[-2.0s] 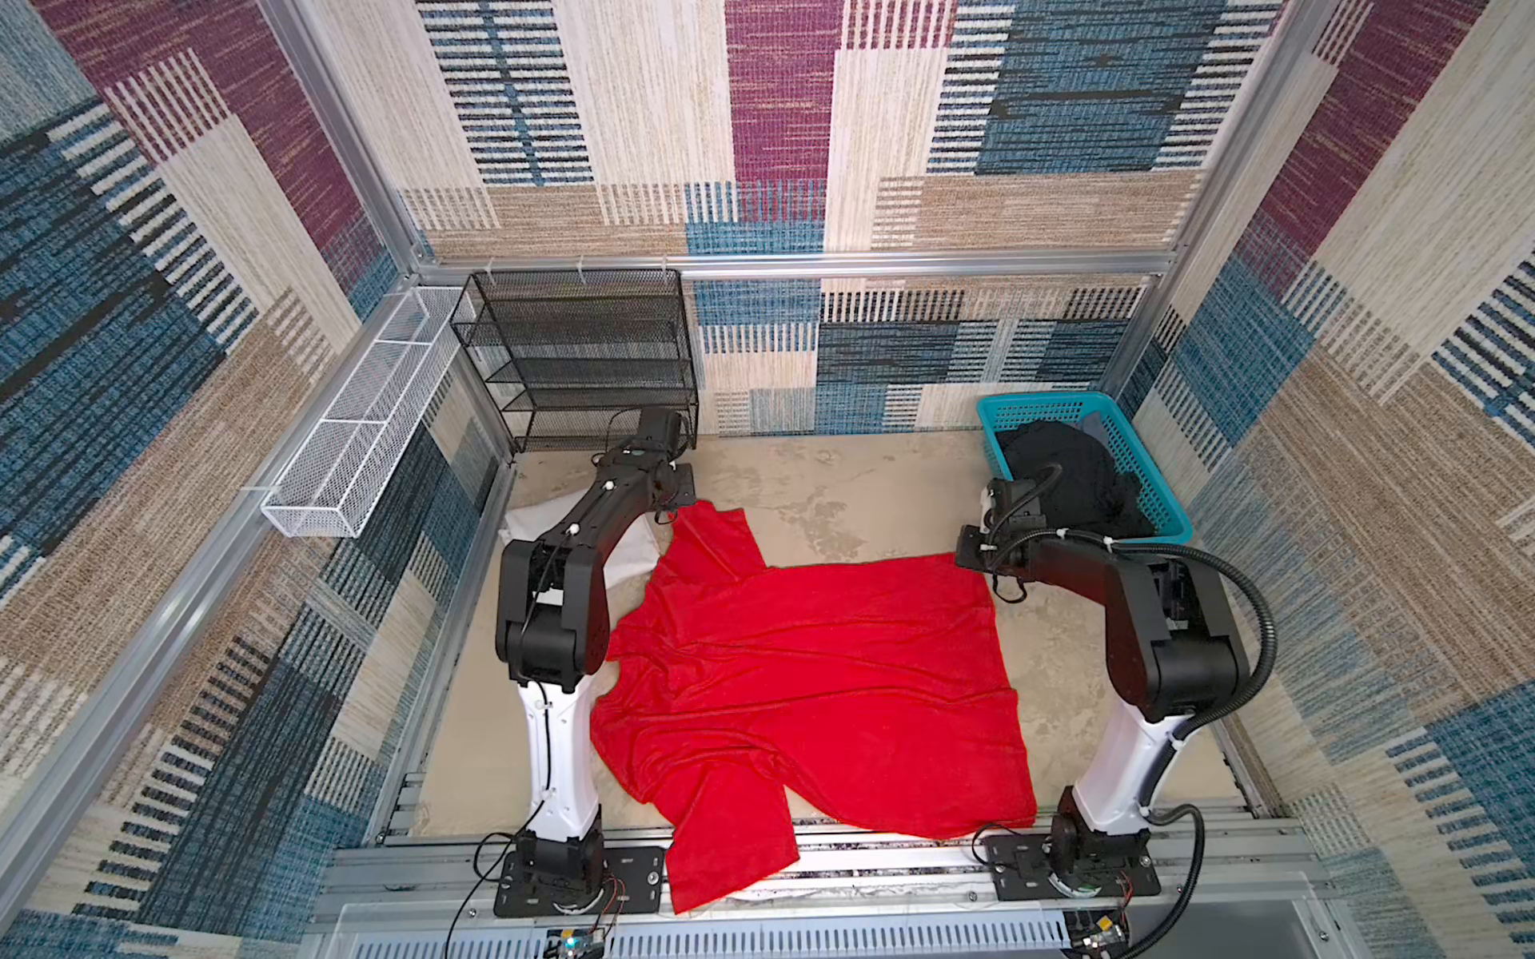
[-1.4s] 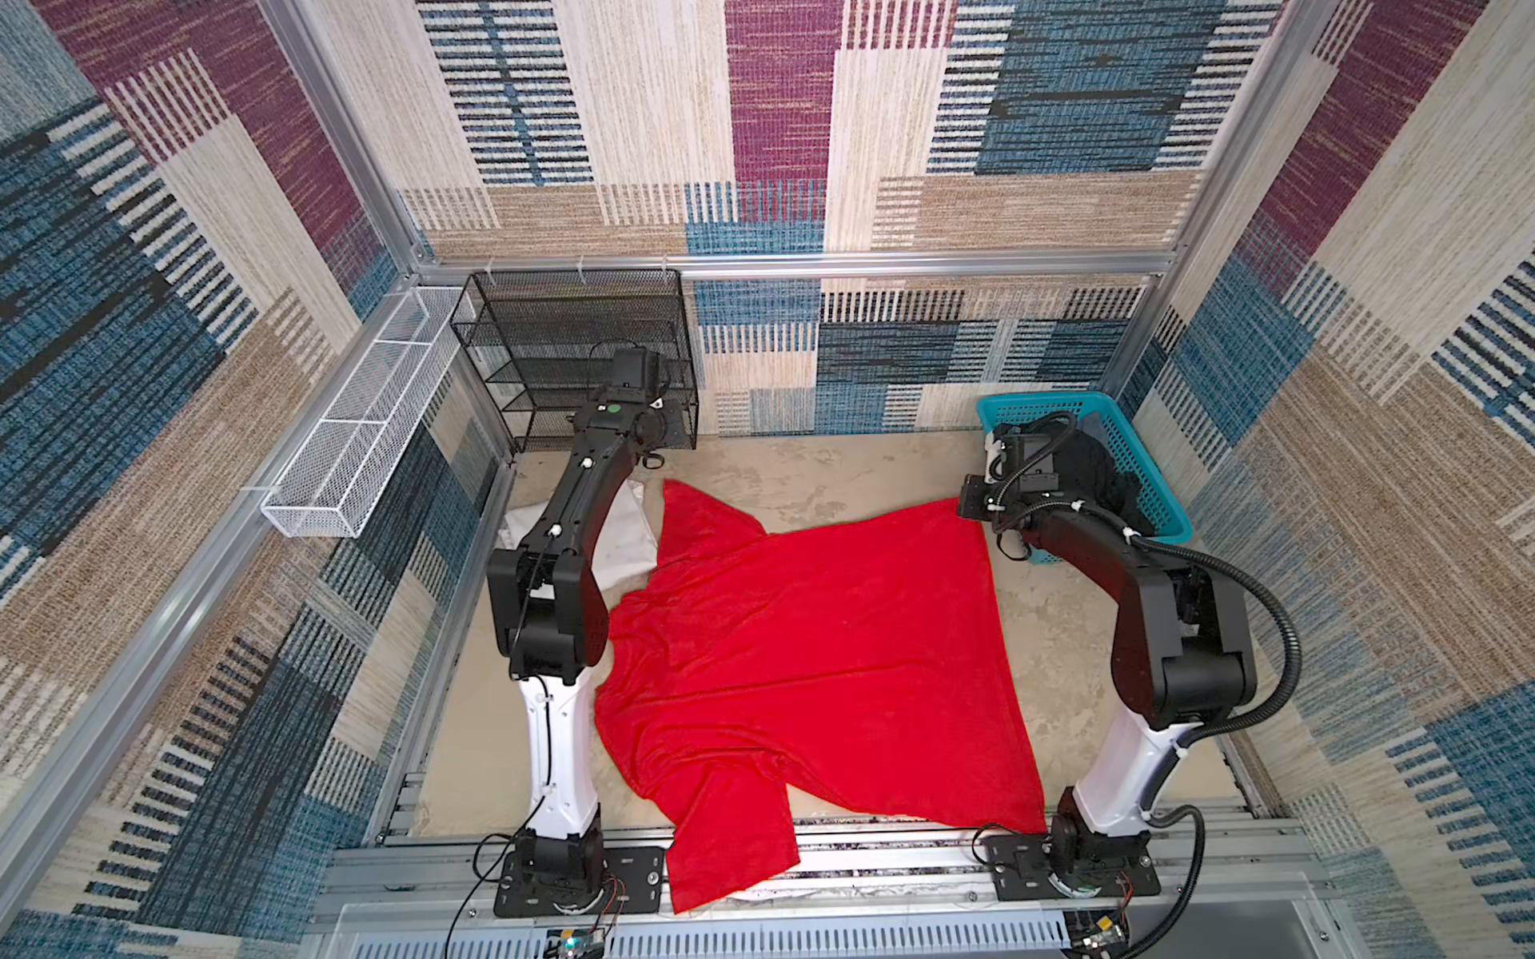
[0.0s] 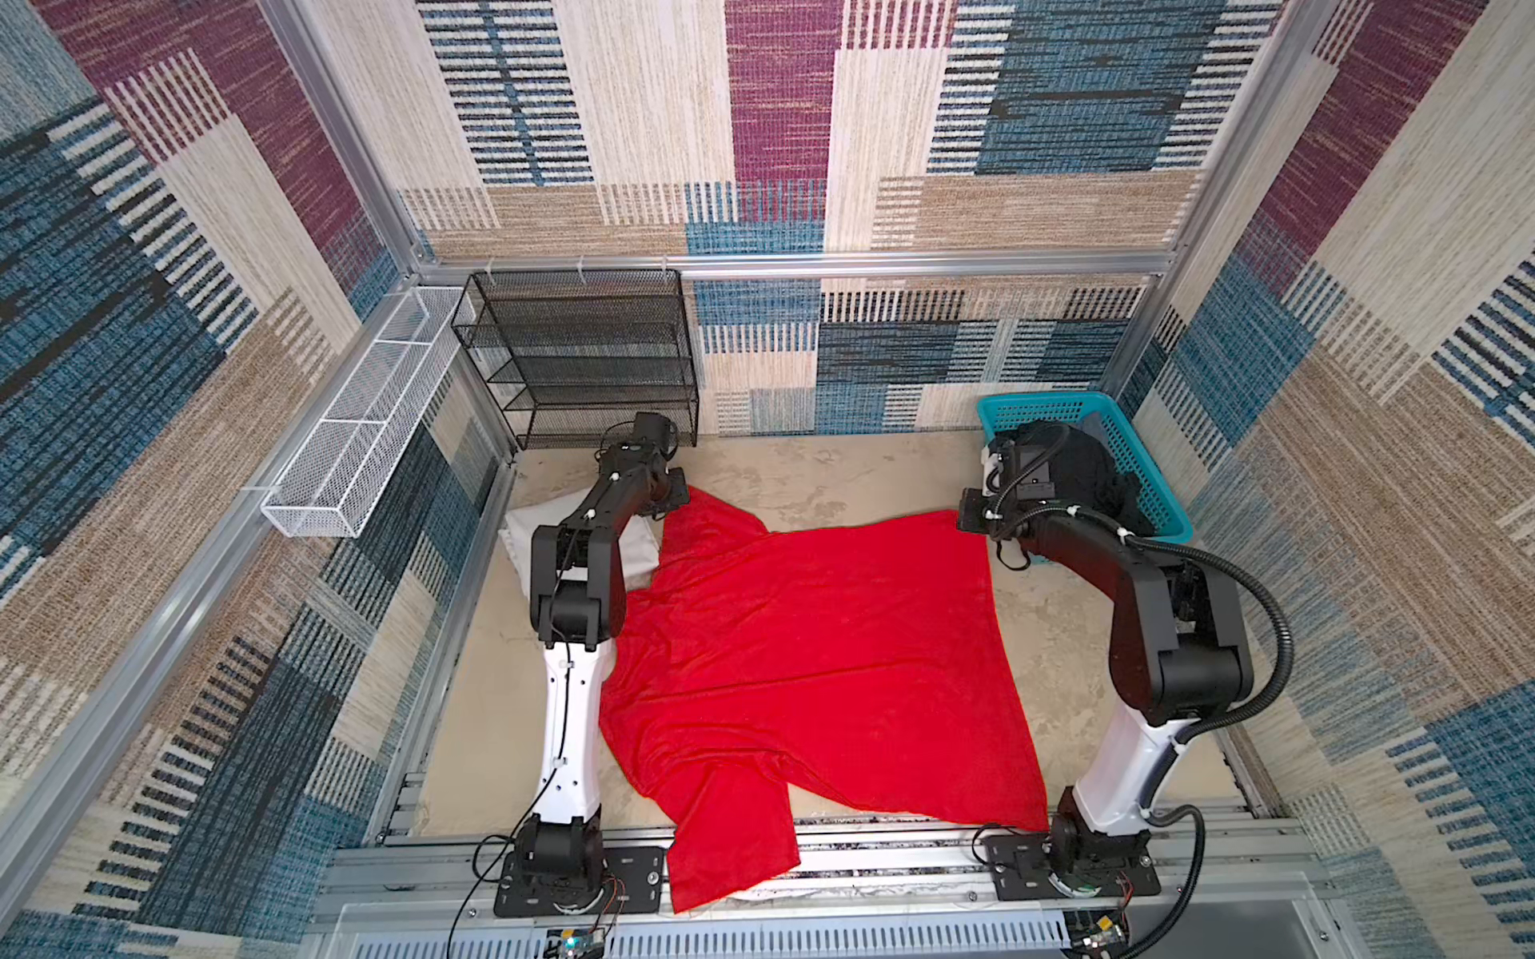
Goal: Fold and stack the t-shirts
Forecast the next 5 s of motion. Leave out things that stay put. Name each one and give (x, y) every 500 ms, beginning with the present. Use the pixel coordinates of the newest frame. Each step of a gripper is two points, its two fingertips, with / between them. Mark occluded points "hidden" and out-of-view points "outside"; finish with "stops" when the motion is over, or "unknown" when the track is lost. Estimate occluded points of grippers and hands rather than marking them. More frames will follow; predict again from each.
red t-shirt: (811, 678) (811, 678) (810, 678) (809, 678) (809, 685) (811, 705) stops
left gripper: (676, 508)/(686, 499) (679, 507)/(688, 498) (669, 502)/(677, 497) (659, 508)/(666, 503) (645, 537)/(652, 532) (637, 616)/(644, 610) (647, 698)/(654, 685) (679, 626)/(688, 611) (698, 628)/(710, 616) (703, 623)/(715, 614) (706, 673)/(716, 660)
right gripper: (959, 515)/(962, 525) (959, 515)/(962, 525) (961, 518)/(964, 527) (972, 530)/(974, 539) (983, 550)/(985, 560) (991, 590)/(994, 600) (988, 612)/(993, 626) (950, 580)/(957, 602) (931, 602)/(938, 619) stops

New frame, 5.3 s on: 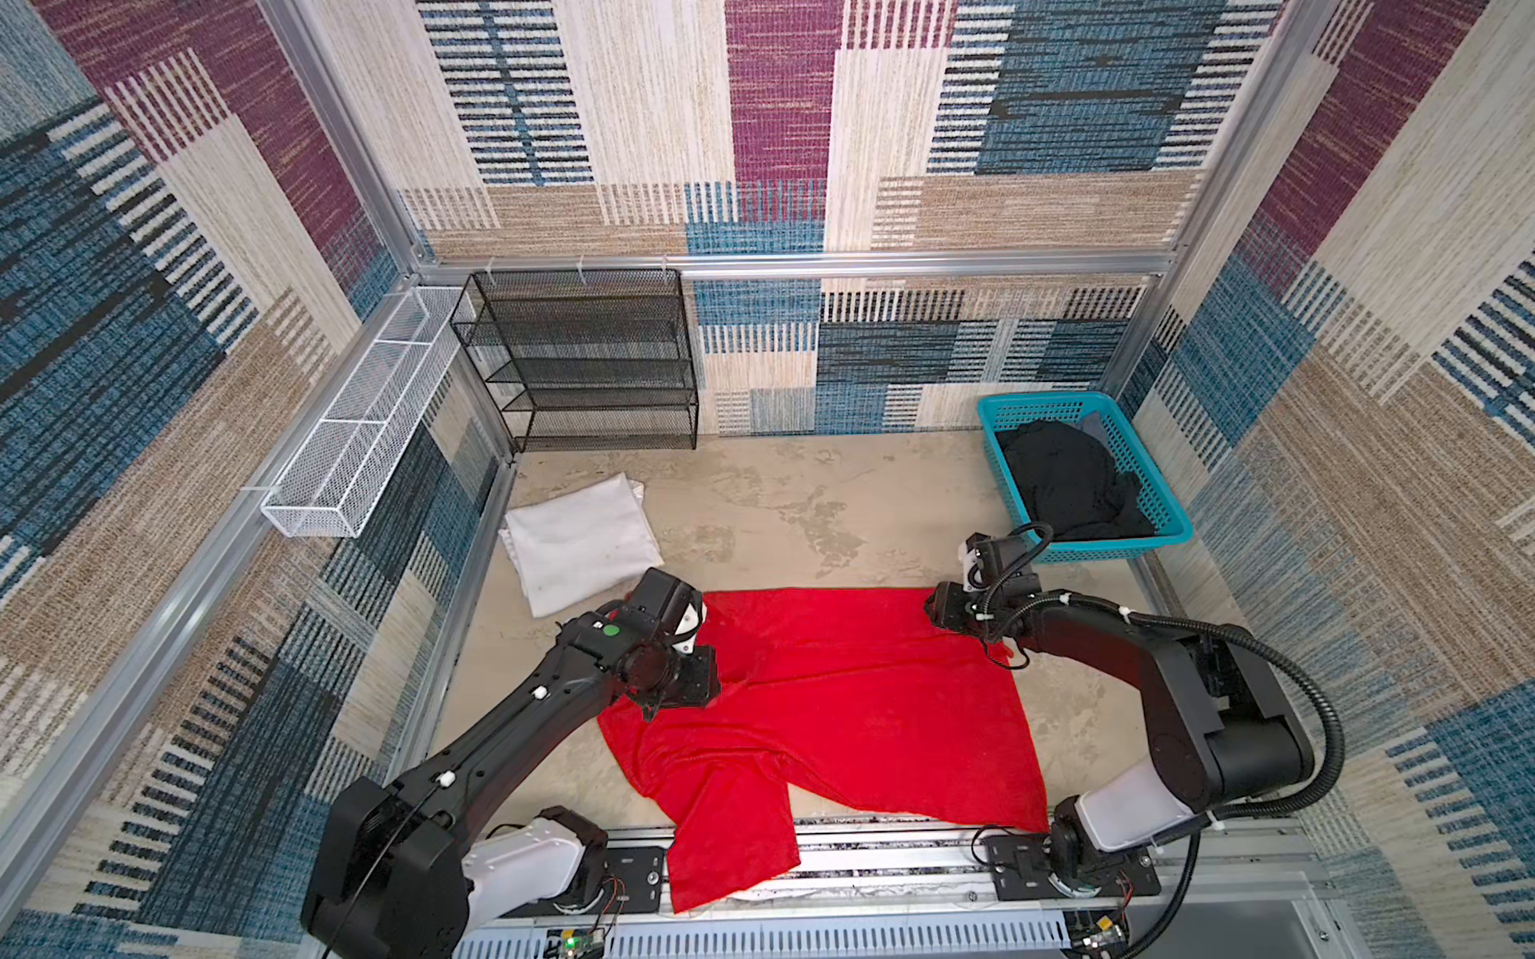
red t-shirt: (813, 714) (813, 714) (813, 714) (814, 712) (815, 709) (815, 704) (813, 694) (801, 669) (787, 635) stops
left gripper: (707, 702)/(717, 688) (677, 655)/(689, 642) (659, 613)/(671, 603) (653, 608)/(664, 599) (647, 610)/(657, 601) (648, 607)/(657, 598) (648, 588)/(658, 581) (643, 553)/(652, 546) (639, 542)/(649, 533) (646, 617)/(658, 604) (656, 643)/(668, 629)
right gripper: (926, 604)/(933, 621) (928, 598)/(935, 615) (928, 595)/(935, 612) (932, 591)/(938, 605) (936, 587)/(941, 598) (946, 580)/(951, 591) (955, 571)/(959, 582) (950, 546)/(955, 555) (940, 521)/(946, 532) (941, 553)/(948, 569) (916, 561)/(925, 579)

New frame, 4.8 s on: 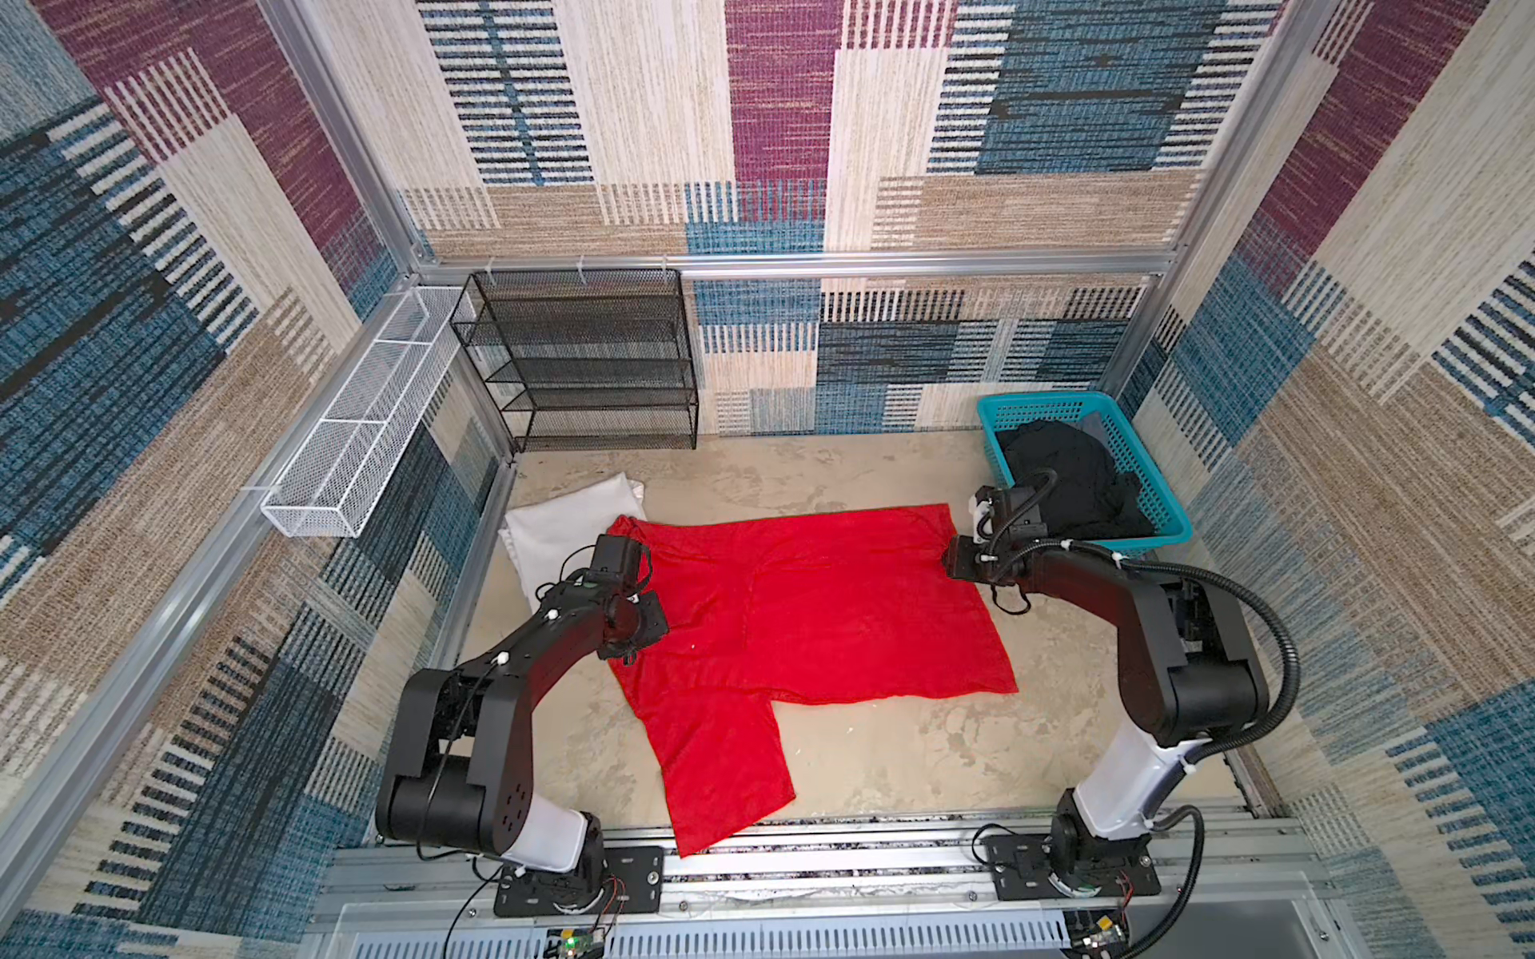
left gripper: (655, 643)/(667, 628) (657, 645)/(669, 631) (657, 675)/(669, 661) (657, 679)/(669, 666) (657, 676)/(669, 664) (656, 676)/(668, 664) (654, 677)/(666, 665) (655, 696)/(668, 683) (664, 714)/(679, 701) (676, 696)/(691, 684) (671, 685)/(685, 673)
right gripper: (943, 556)/(950, 573) (875, 568)/(887, 587) (791, 612)/(806, 629) (742, 638)/(756, 654) (738, 646)/(752, 660) (745, 648)/(758, 664) (753, 650)/(767, 667) (763, 651)/(779, 667) (793, 647)/(809, 664) (840, 635)/(854, 652) (866, 631)/(879, 648)

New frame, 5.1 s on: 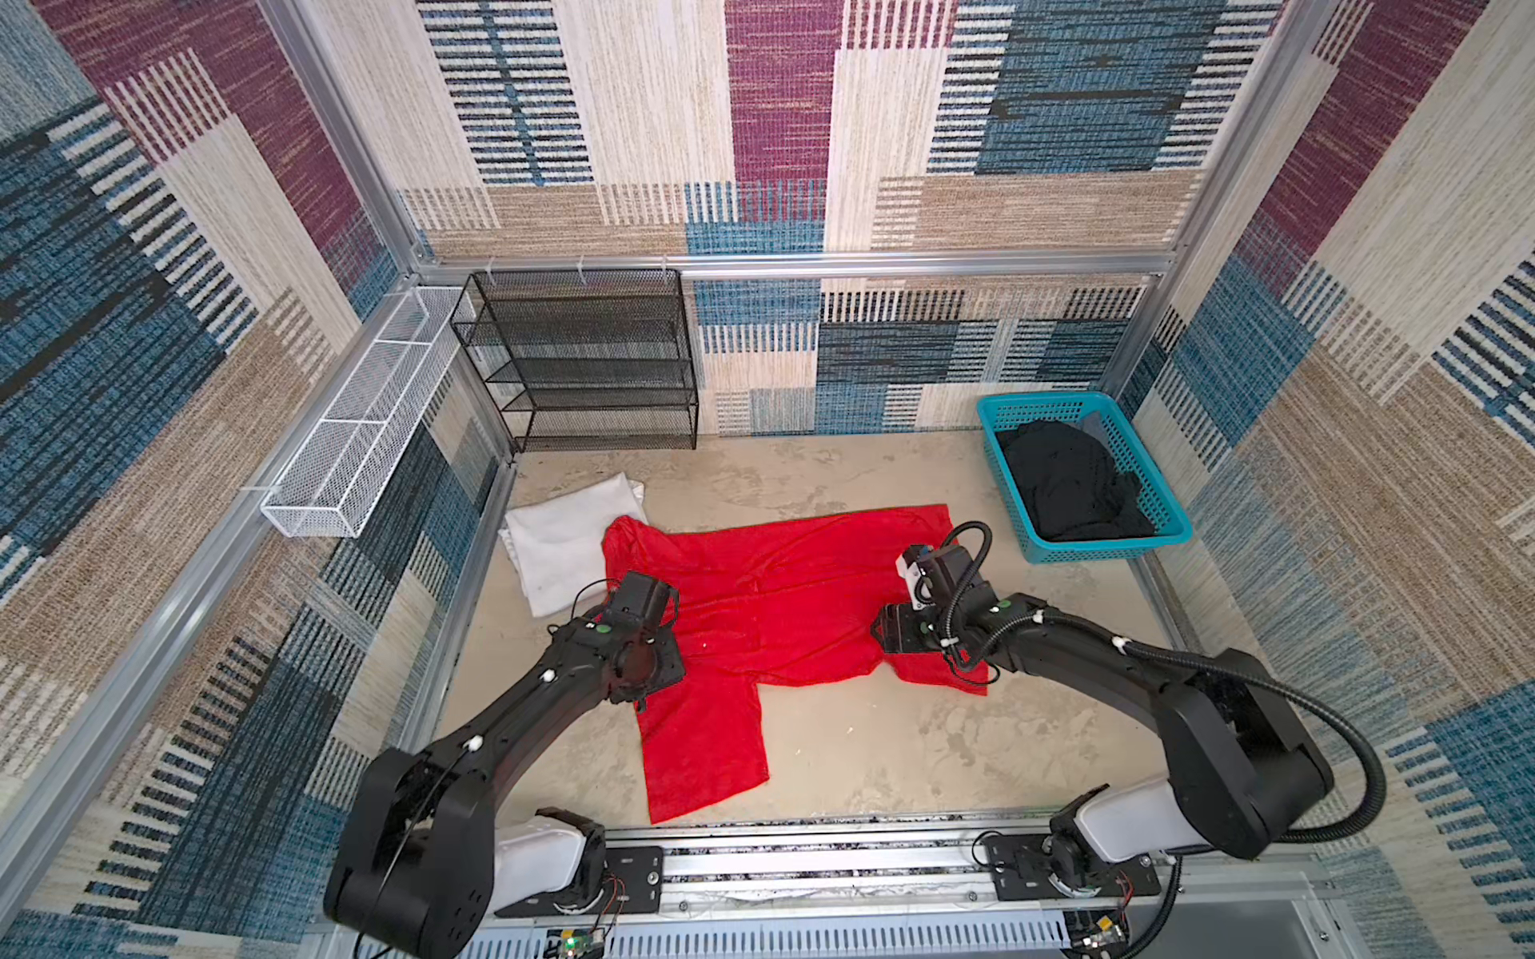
red t-shirt: (772, 626) (770, 626) (768, 626) (767, 626) (767, 626) (767, 627) (770, 625) (772, 620) (777, 607) (784, 591) (784, 587)
left gripper: (669, 683)/(684, 671) (670, 729)/(687, 716) (671, 775)/(690, 761) (664, 772)/(683, 758) (658, 769)/(675, 756) (654, 766)/(669, 756) (642, 763)/(655, 754) (641, 745)/(653, 736) (644, 670)/(655, 660) (643, 579)/(652, 570) (645, 562)/(655, 552)
right gripper: (871, 631)/(883, 647) (893, 644)/(905, 661) (915, 657)/(927, 675) (941, 667)/(953, 684) (970, 677)/(979, 688) (981, 658)/(987, 666) (996, 644)/(1001, 652) (999, 637)/(1004, 644) (987, 605)/(992, 612) (974, 567)/(980, 575) (964, 566)/(971, 577)

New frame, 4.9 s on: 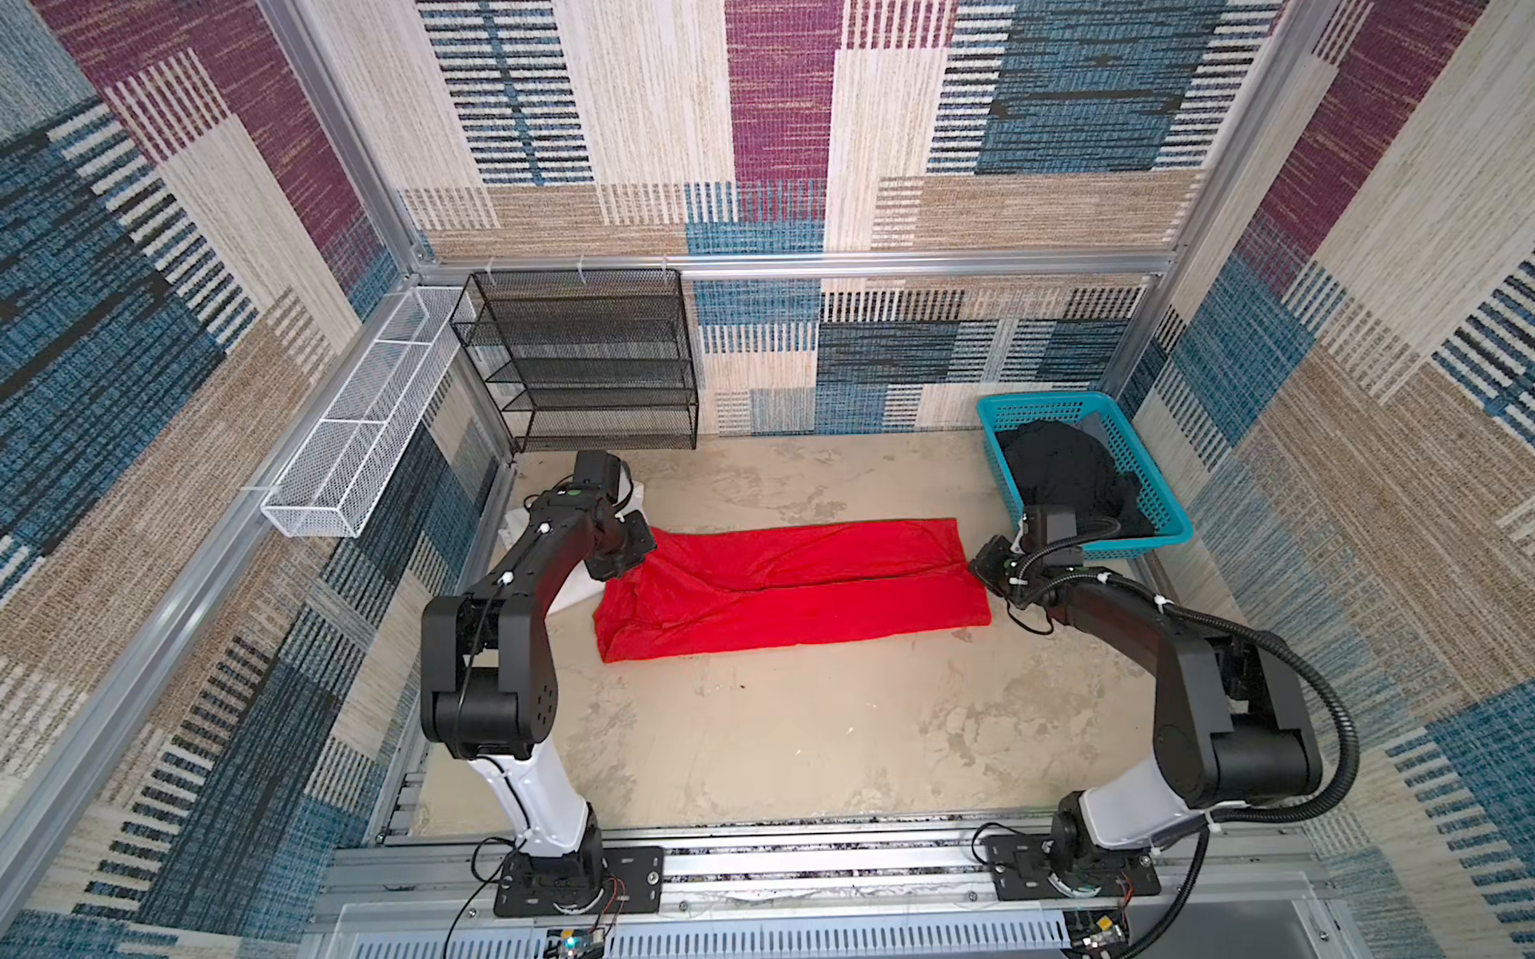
left gripper: (643, 556)/(652, 547) (653, 583)/(664, 573) (663, 610)/(676, 599) (671, 620)/(685, 608) (675, 610)/(687, 598) (681, 584)/(693, 571) (708, 545)/(718, 532) (690, 573)/(701, 563) (685, 582)/(697, 571) (712, 545)/(724, 533) (723, 524)/(735, 512)
right gripper: (967, 563)/(974, 573) (952, 578)/(960, 591) (937, 593)/(946, 609) (931, 600)/(941, 617) (933, 602)/(943, 619) (932, 602)/(943, 619) (931, 602)/(943, 619) (932, 606)/(943, 623) stops

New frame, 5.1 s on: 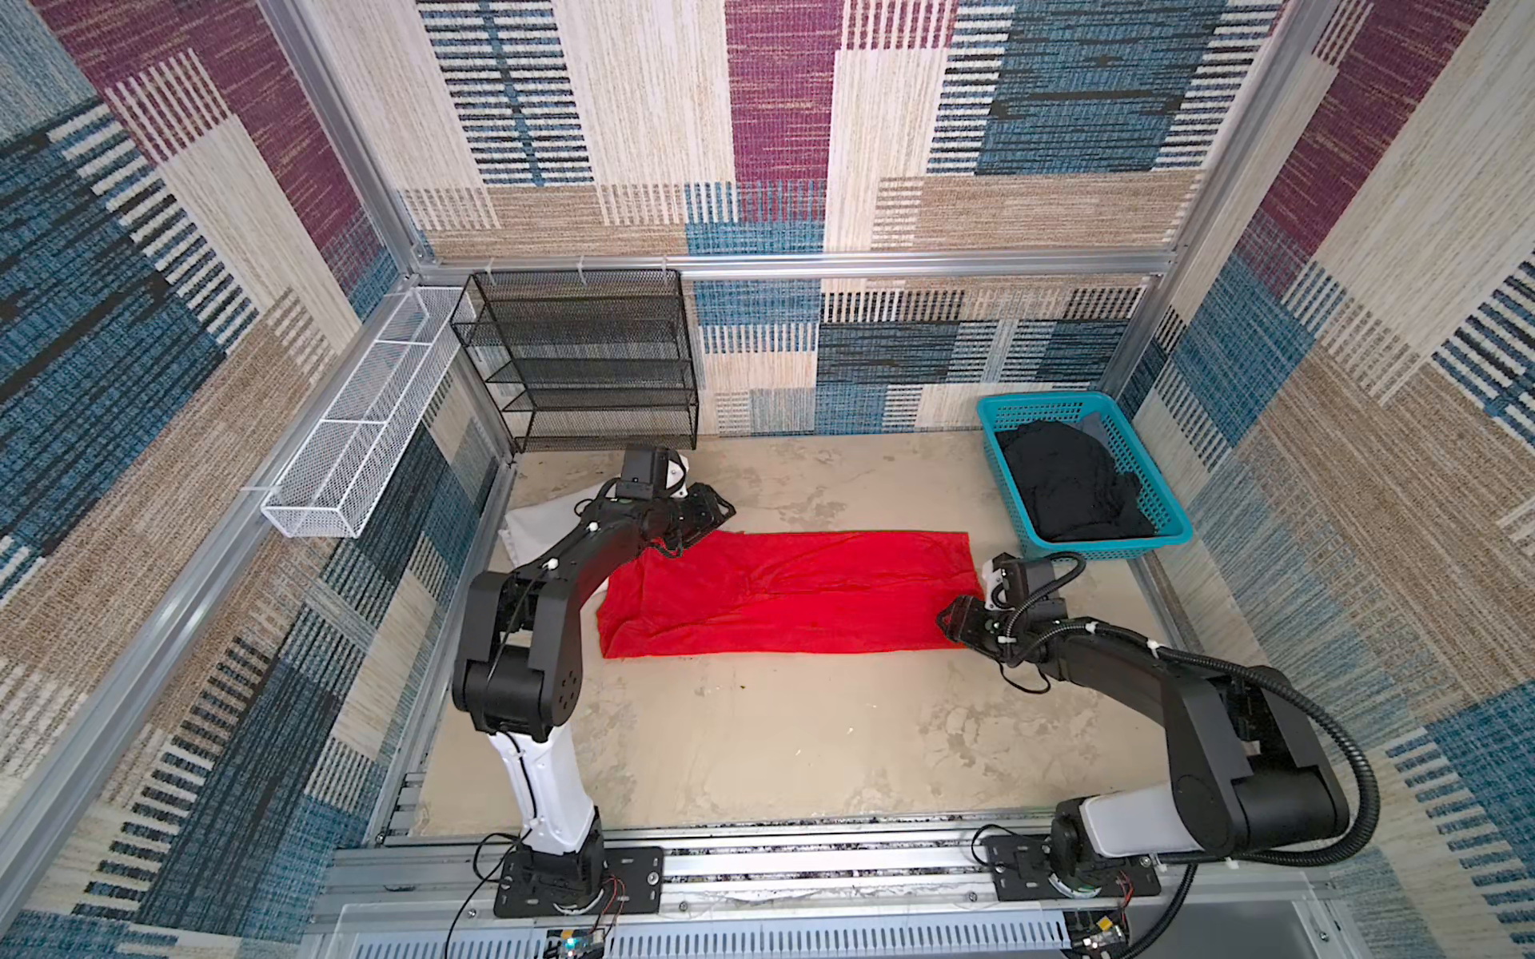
red t-shirt: (789, 592) (796, 595) (801, 597) (808, 607) (808, 607) (826, 601) (831, 598) (804, 607) stops
left gripper: (724, 520)/(736, 508) (657, 640)/(669, 628) (633, 664)/(648, 650) (628, 669)/(643, 655) (677, 620)/(693, 608) (710, 579)/(726, 567) (736, 523)/(749, 512) (755, 493)/(769, 482) (766, 499)/(780, 487) (749, 595)/(764, 581) (726, 713)/(741, 696)
right gripper: (938, 616)/(950, 633) (945, 621)/(957, 638) (950, 626)/(962, 643) (967, 621)/(979, 638) (925, 586)/(938, 604) (914, 588)/(926, 605) (885, 630)/(901, 645) (811, 677)/(832, 690) (815, 657)/(833, 673) (821, 680)/(839, 695) (822, 719)/(841, 731)

